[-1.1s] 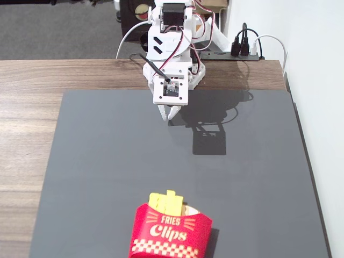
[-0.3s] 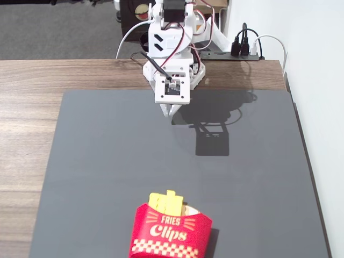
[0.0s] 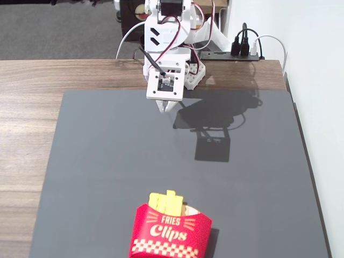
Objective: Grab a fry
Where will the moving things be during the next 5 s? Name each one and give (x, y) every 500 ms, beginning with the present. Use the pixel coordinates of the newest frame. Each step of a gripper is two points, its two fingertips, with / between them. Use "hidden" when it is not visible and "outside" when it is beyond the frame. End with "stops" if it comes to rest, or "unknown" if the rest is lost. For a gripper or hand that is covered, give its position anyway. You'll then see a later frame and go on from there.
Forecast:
yellow toy fry: (175, 218) (175, 218) (175, 218) (175, 218) (175, 218) (175, 220) (172, 224) (165, 226) stops
red fries carton: (170, 235) (170, 235) (170, 235) (170, 235) (170, 235) (170, 237) (167, 240) (152, 242) stops
gripper: (164, 111)/(164, 111) (156, 116)/(156, 116) (151, 138)/(152, 138) (157, 169)/(169, 169) (154, 189)/(172, 190) (154, 200)/(172, 201) (156, 201)/(162, 202) (156, 201)/(156, 201) (161, 199)/(161, 199) (164, 207)/(168, 208) (167, 212)/(182, 215)

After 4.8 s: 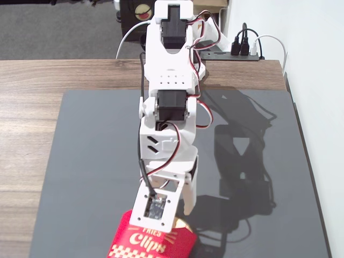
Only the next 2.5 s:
yellow toy fry: (165, 226) (165, 226) (165, 225) (167, 212) (167, 193) (164, 161)
gripper: (167, 210)/(182, 213) (167, 216)/(182, 219) (167, 216)/(172, 217) (167, 207)/(172, 208) (165, 174)/(169, 174) (165, 136)/(169, 137)

